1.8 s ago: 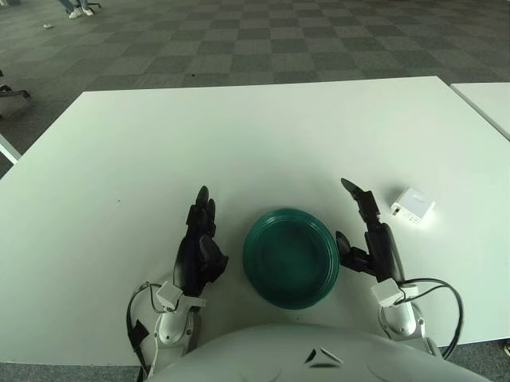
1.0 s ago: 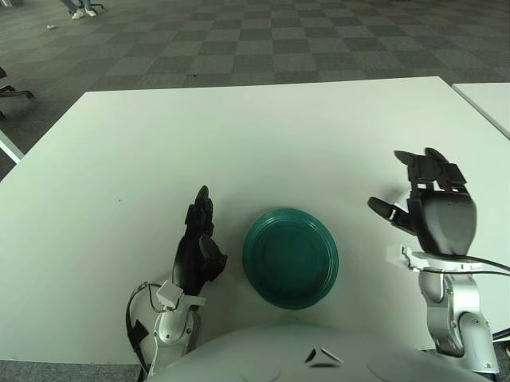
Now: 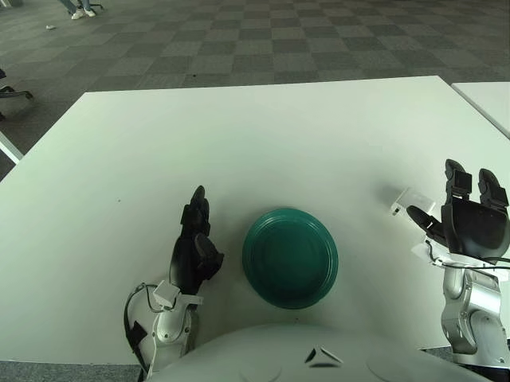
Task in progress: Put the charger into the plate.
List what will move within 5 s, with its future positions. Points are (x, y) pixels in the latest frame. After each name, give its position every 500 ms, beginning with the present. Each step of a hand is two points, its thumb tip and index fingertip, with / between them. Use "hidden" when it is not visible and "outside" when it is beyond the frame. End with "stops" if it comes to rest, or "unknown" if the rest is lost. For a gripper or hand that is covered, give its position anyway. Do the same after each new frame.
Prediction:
white charger: (413, 205) (413, 205) (413, 205) (413, 205) (411, 204) (411, 203) (411, 202) (412, 201) (397, 185) (353, 179) (328, 195)
left robot hand: (199, 234)/(201, 186) (198, 232)/(200, 185) (198, 232)/(200, 185) (199, 232)/(200, 185) (199, 232)/(201, 185) (198, 231)/(199, 185) (195, 230)/(196, 184) (192, 228)/(194, 183) (191, 225)/(194, 182) (190, 223)/(197, 180) (194, 222)/(201, 180)
right robot hand: (407, 208)/(447, 160) (411, 214)/(449, 169) (404, 217)/(438, 175) (397, 220)/(427, 179) (392, 216)/(416, 183) (391, 213)/(412, 184) (391, 213)/(413, 184) (391, 213)/(414, 183) (377, 199)/(400, 166) (337, 198)/(354, 160) (317, 216)/(326, 176)

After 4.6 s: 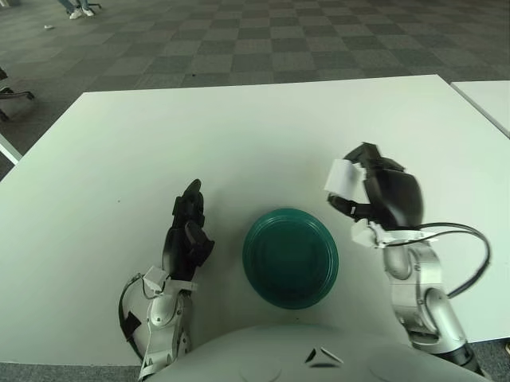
white charger: (343, 178) (325, 199) (307, 221) (297, 236) (300, 232) (291, 243) stops
left robot hand: (190, 222)/(198, 180) (195, 222)/(201, 180) (200, 222)/(205, 181) (202, 221)/(207, 180) (206, 220)/(210, 180) (206, 220)/(211, 179) (206, 219)/(211, 178) (207, 218)/(212, 177) (208, 218)/(213, 177) (212, 220)/(215, 177) (212, 225)/(214, 181)
right robot hand: (328, 198)/(343, 159) (314, 221)/(321, 180) (299, 243)/(299, 200) (292, 259)/(288, 214) (295, 255)/(288, 210) (294, 254)/(286, 204) (308, 236)/(304, 192) (322, 218)/(321, 181) (347, 201)/(342, 177) (364, 201)/(353, 185) (365, 206)/(354, 185)

